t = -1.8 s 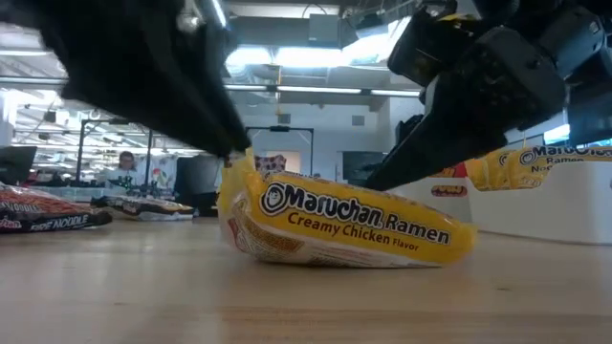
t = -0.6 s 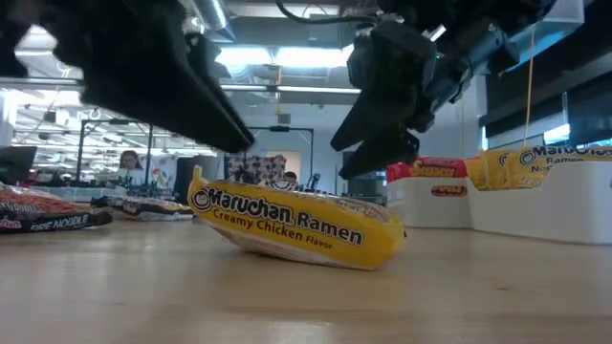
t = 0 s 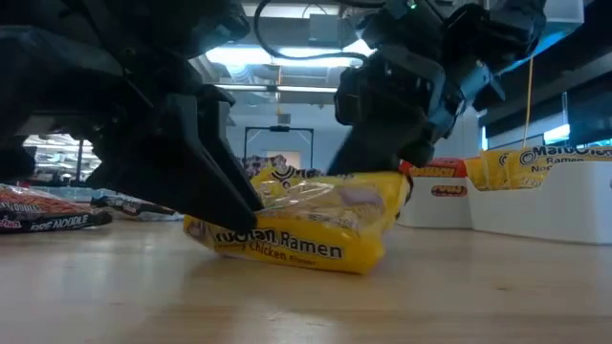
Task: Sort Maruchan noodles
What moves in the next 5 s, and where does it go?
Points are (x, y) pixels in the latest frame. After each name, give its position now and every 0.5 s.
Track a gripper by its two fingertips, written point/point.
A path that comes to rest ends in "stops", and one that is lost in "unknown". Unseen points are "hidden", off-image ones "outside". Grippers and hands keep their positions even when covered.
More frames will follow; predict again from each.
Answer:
yellow Maruchan creamy chicken ramen packet: (300, 221) (305, 223) (304, 223) (303, 219) (303, 213) (376, 174) (468, 126) (559, 78) (572, 127) (579, 163) (585, 181)
robot's left gripper: (262, 215)/(255, 227) (265, 218)/(258, 229) (267, 218)/(260, 229) (268, 217)/(262, 228) (268, 217)/(261, 228) (225, 153)/(212, 160) (205, 139)/(188, 146) (213, 141)/(198, 148) (225, 147)/(212, 154) stops
robot's right gripper: (329, 180)/(337, 223) (317, 178)/(332, 232) (297, 183)/(312, 244) (304, 185)/(315, 247) (306, 200)/(311, 230) (323, 169)/(323, 194) (429, 90)/(424, 110) (562, 72)/(546, 86) (590, 116)/(574, 120) (592, 155)/(574, 155) (606, 177)/(588, 176)

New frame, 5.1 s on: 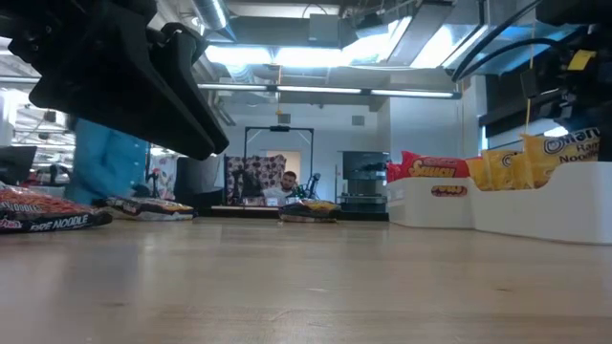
robot's left gripper: (224, 148)/(211, 154) (224, 148)/(211, 154) (231, 150)/(220, 157) (225, 159)/(214, 167) (190, 143)/(178, 152) (193, 143)/(182, 152) (211, 148)/(202, 159) (228, 160)/(221, 170) (225, 162)/(218, 172) (171, 174)/(160, 186) (227, 159)/(226, 167)
robot's right gripper: (606, 177)/(588, 175) outside/(583, 146) (442, 50)/(436, 74) (356, 124)/(363, 130) (315, 160)/(319, 160) (313, 188)/(314, 188) (315, 195)/(316, 195) (313, 205)/(314, 206) (322, 213)/(323, 213) (303, 211)/(303, 211) (375, 158)/(375, 158)

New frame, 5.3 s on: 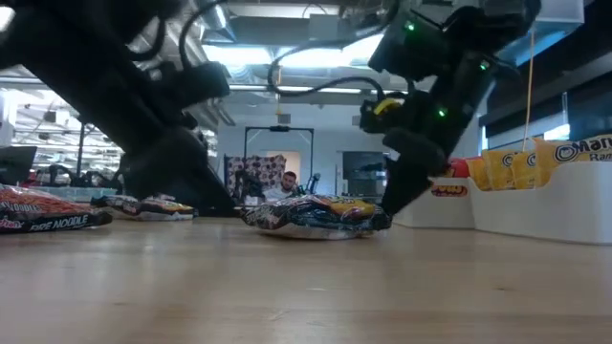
black Maruchan fire noodle packet: (315, 217) (278, 218) (279, 218) (279, 218) (284, 217) (275, 219) (267, 221) (265, 221) (265, 220) (284, 219) (303, 217)
robot's left gripper: (231, 200)/(234, 207) (254, 192)/(260, 199) (253, 143)/(256, 148) (224, 200)/(216, 209) (212, 219)/(208, 231) (198, 216)/(193, 227) (243, 146)/(236, 148) (253, 227)/(248, 237) (253, 232)/(248, 241) stops
robot's right gripper: (379, 219)/(379, 219) (338, 219)/(338, 220) (349, 160)/(349, 160) (337, 191)/(337, 190) (335, 224)/(335, 224) (352, 192)/(352, 192) (303, 146)/(304, 148) (284, 181)/(293, 201) (273, 200)/(283, 228) (285, 173)/(290, 225) (312, 190)/(322, 241)

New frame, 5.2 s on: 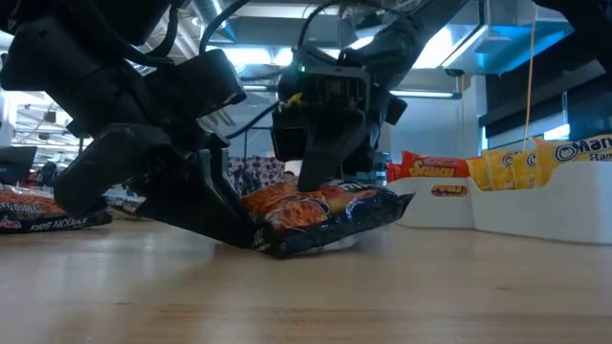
black Maruchan fire noodle packet: (311, 217) (306, 213) (305, 211) (387, 142) (469, 73) (579, 8) hidden hidden hidden hidden hidden
robot's left gripper: (255, 236)/(251, 244) (256, 235)/(251, 244) (257, 234)/(253, 242) (243, 228)/(236, 238) (198, 215)/(183, 225) (199, 215)/(184, 224) (206, 208)/(192, 216) (206, 207)/(193, 215) (212, 204)/(200, 211) (218, 202)/(208, 209) (219, 201)/(208, 208)
robot's right gripper: (308, 194)/(316, 246) (279, 195)/(290, 245) (252, 192)/(270, 237) (266, 197)/(271, 216) (387, 120)/(384, 139) outside outside outside outside outside outside

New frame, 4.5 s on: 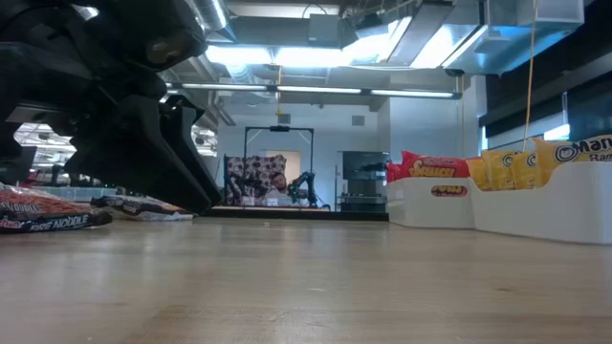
robot's left gripper: (218, 202)/(208, 209) (219, 201)/(208, 208) (219, 202)/(209, 209) (224, 202)/(214, 209) (224, 202)/(214, 209) (222, 202)/(212, 208) (222, 202)/(212, 208) (222, 201)/(212, 208) (347, 149)/(348, 146) (568, 156)/(592, 153) (593, 161)/outside

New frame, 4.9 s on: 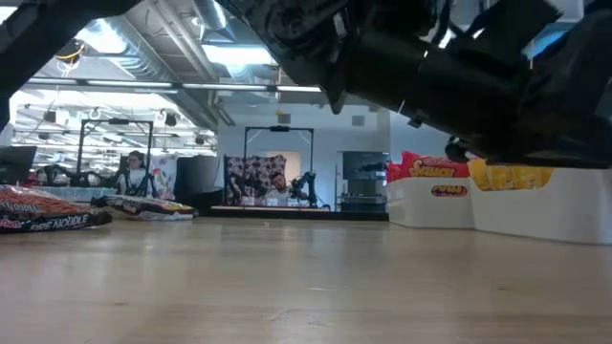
robot's left gripper: outside (574, 159)/(594, 156) (593, 149)/outside (593, 149)/outside (593, 149)/outside (590, 142)/(610, 137) (508, 131)/(522, 129) (454, 89)/(463, 85) (386, 81)/(387, 75) (147, 63)/(130, 44) (41, 161)/(37, 157)
robot's right gripper: outside outside outside outside outside outside outside outside outside/(610, 78) outside/(454, 10) (378, 52)/(382, 74)

